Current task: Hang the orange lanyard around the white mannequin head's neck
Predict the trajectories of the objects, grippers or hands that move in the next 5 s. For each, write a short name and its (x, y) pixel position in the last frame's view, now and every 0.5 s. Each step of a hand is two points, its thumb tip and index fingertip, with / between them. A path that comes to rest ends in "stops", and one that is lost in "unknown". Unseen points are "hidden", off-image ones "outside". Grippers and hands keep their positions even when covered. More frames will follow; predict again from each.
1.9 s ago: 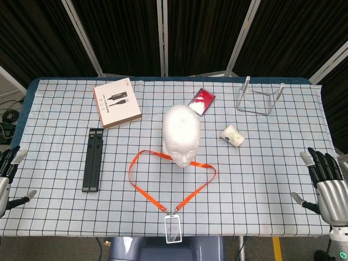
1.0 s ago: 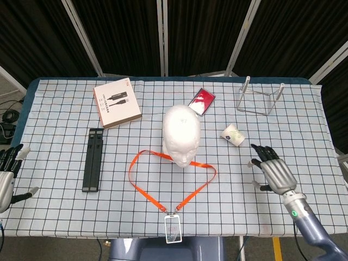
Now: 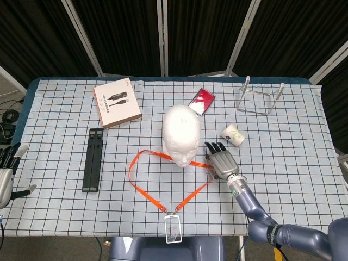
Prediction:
left robot hand: (36, 185)/(27, 146) (35, 185)/(27, 146) (38, 186)/(30, 147) (69, 170)/(72, 137) (112, 160)/(116, 144) (133, 162)/(137, 152) (141, 161)/(144, 154) (144, 161)/(146, 154) (145, 160)/(147, 154) (143, 157)/(145, 153) (142, 159)/(144, 156)
right robot hand: (210, 171)/(208, 164) (213, 172)/(209, 166) (214, 171)/(211, 167) (216, 172)/(214, 169) (217, 172)/(215, 170) stops

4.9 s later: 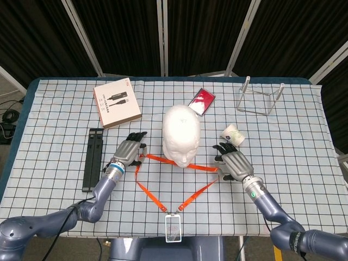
orange lanyard with badge holder: (175, 191) (175, 193) (174, 195) (173, 191) (174, 167) (175, 148) (179, 136) (184, 135) (186, 144) stops
left robot hand: (143, 158)/(145, 156) (139, 162)/(140, 160) (134, 166)/(136, 164) (130, 164)/(131, 162) (129, 146)/(130, 144) (125, 130)/(126, 128) (129, 120)/(130, 117) (134, 125)/(131, 91) (129, 123)/(116, 82) (84, 148)/(74, 109) (52, 168)/(44, 130)
right robot hand: (219, 171)/(217, 168) (220, 174)/(218, 171) (221, 177)/(219, 174) (218, 174)/(216, 172) (212, 155)/(211, 152) (222, 134)/(220, 131) (228, 113)/(227, 110) (227, 105)/(228, 91) (237, 109)/(247, 67) (260, 134)/(255, 111) (259, 157)/(244, 147)

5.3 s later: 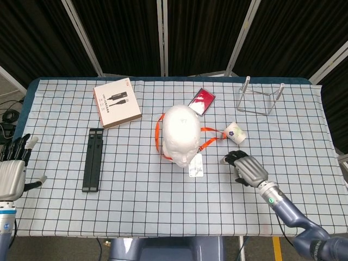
orange lanyard with badge holder: (186, 144) (186, 144) (186, 144) (186, 146) (186, 148) (186, 148) (186, 148) (186, 149) (186, 151) (186, 158) (188, 165)
right robot hand: (235, 169)/(221, 162) (217, 175)/(203, 166) (212, 180)/(197, 171) (209, 188)/(194, 180) (206, 198)/(191, 191) (205, 200)/(189, 193) (200, 192)/(188, 185) (199, 192)/(188, 185) (202, 201)/(189, 194) (206, 214)/(190, 208) (210, 226)/(193, 219)

